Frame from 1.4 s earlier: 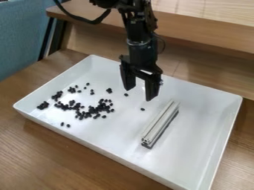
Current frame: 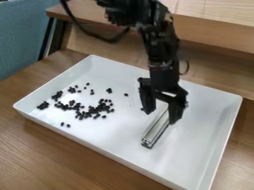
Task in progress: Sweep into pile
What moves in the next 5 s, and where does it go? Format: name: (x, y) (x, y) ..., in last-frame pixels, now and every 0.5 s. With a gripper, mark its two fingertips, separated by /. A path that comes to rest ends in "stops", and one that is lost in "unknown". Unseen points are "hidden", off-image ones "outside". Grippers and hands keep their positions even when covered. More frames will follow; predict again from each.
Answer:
silver aluminum bar: (160, 124) (161, 124) (157, 122) (148, 118) (139, 112) (122, 106) (97, 105) (83, 100) (78, 94) stops
black beans: (81, 105) (81, 105) (81, 105) (81, 105) (81, 105) (79, 104) (72, 103) (65, 102) (60, 102) (59, 102) (57, 103)
black robot gripper: (149, 114)/(173, 124) (153, 121)/(170, 128) (152, 123)/(164, 130) (143, 119)/(155, 126) (133, 113)/(145, 120) (116, 108)/(128, 115) (91, 106)/(103, 113) (78, 100)/(89, 107) (75, 94)/(84, 102) (66, 95)/(84, 106) (57, 93)/(78, 102)

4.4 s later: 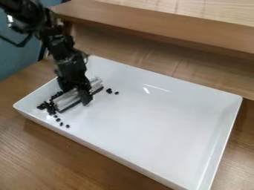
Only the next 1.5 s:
black robot gripper: (68, 94)/(86, 106) (57, 96)/(78, 105) (56, 83)/(77, 90) (81, 79)/(101, 86)

